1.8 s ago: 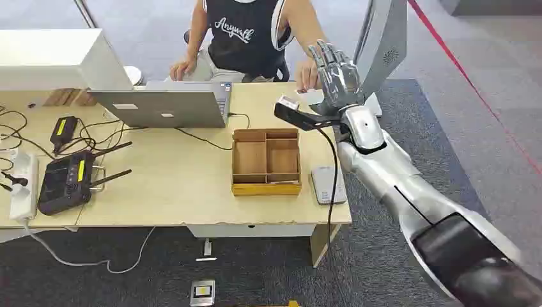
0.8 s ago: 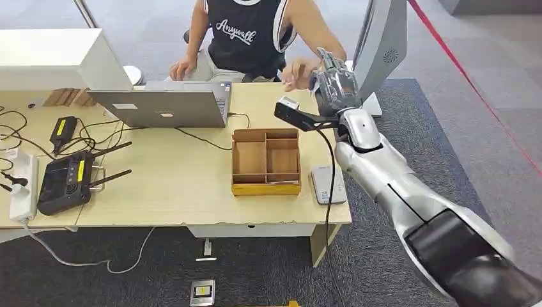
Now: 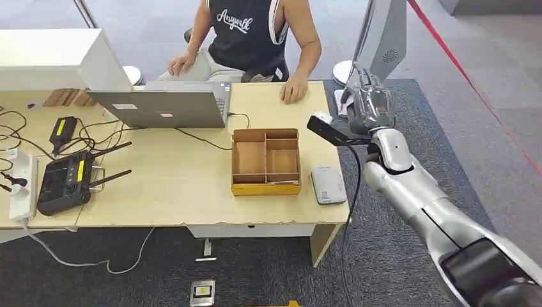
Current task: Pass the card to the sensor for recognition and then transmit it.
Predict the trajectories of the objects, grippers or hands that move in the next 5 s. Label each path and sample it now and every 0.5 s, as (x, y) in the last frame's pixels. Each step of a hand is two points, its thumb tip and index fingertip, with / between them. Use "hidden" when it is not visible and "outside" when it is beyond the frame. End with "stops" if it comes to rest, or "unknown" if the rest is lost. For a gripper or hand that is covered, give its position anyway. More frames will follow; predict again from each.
white ID card: (344, 102) (345, 122) (346, 142) (338, 159) (338, 167) (335, 175) (332, 181) (330, 178) (335, 163) (340, 148) (341, 129)
robot hand: (346, 108)/(343, 97) (344, 127)/(341, 116) (343, 146)/(340, 135) (336, 164)/(332, 154) (336, 171)/(332, 162) (334, 178)/(330, 169) (330, 184)/(327, 175) (328, 181)/(324, 173) (332, 167)/(329, 158) (337, 153)/(333, 143) (338, 135)/(335, 124)
human hand on the right: (282, 94)/(286, 103) (282, 95)/(287, 103) (282, 95)/(287, 103) (282, 95)/(287, 103) (282, 95)/(287, 103) (282, 95)/(287, 103) (282, 95)/(287, 103) (284, 94)/(290, 102) (295, 87)/(302, 95) (306, 80)/(314, 89) (314, 76)/(325, 86)

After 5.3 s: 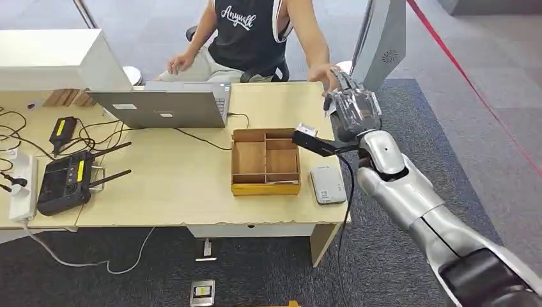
white ID card: (334, 109) (301, 92) (297, 100) (301, 103) stops
robot hand: (331, 115)/(327, 104) (299, 96)/(291, 86) (291, 104)/(285, 92) (297, 116)/(282, 73) (293, 121)/(283, 73) (291, 155)/(279, 105) (283, 193)/(266, 143) (273, 207)/(257, 153) (273, 196)/(262, 145) (277, 195)/(268, 148) (282, 194)/(274, 151)
human hand on the right: (311, 80)/(327, 93) (284, 83)/(293, 93) (282, 88)/(289, 98) (297, 91)/(303, 101) (303, 95)/(309, 105) (305, 100)/(310, 107) (303, 101)/(309, 110) stops

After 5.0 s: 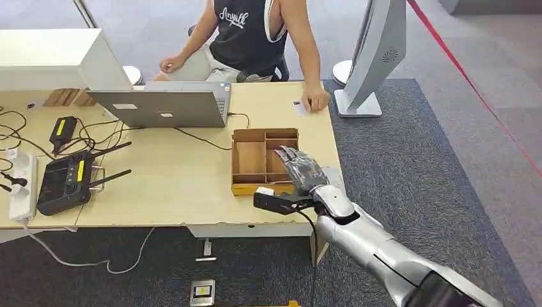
brown printed card: (284, 182) (284, 182) (284, 182) (283, 182) (282, 180) (281, 164) (279, 140) (285, 107) (291, 96) (293, 104) (279, 118)
robot hand: (282, 194)/(274, 151) (281, 193)/(274, 153) (281, 191)/(274, 155) (283, 184)/(277, 170) (283, 182)/(277, 176) (282, 166)/(276, 159) (283, 140)/(277, 131) (287, 105)/(280, 98) (293, 91)/(289, 81) (299, 94)/(299, 73) (305, 82)/(318, 31)
human hand on the right: (303, 102)/(309, 112) (303, 102)/(309, 112) (303, 102)/(309, 111) (303, 102)/(309, 111) (303, 102)/(309, 111) (295, 85)/(301, 94) (282, 58)/(287, 68) (272, 77)/(284, 85) (283, 84)/(292, 93) (287, 95)/(295, 106) (282, 110)/(286, 123)

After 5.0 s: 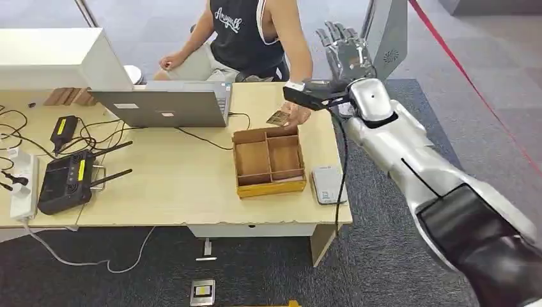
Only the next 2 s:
brown printed card: (279, 118) (287, 132) (287, 167) (286, 179) (286, 181)
robot hand: (305, 82)/(318, 31) (399, 29)/(445, 4) outside outside (450, 248)/(466, 233)
human hand on the right: (282, 110)/(286, 123) (297, 121)/(301, 131) (279, 160)/(289, 169) (274, 176)/(285, 181) (282, 187)/(296, 191)

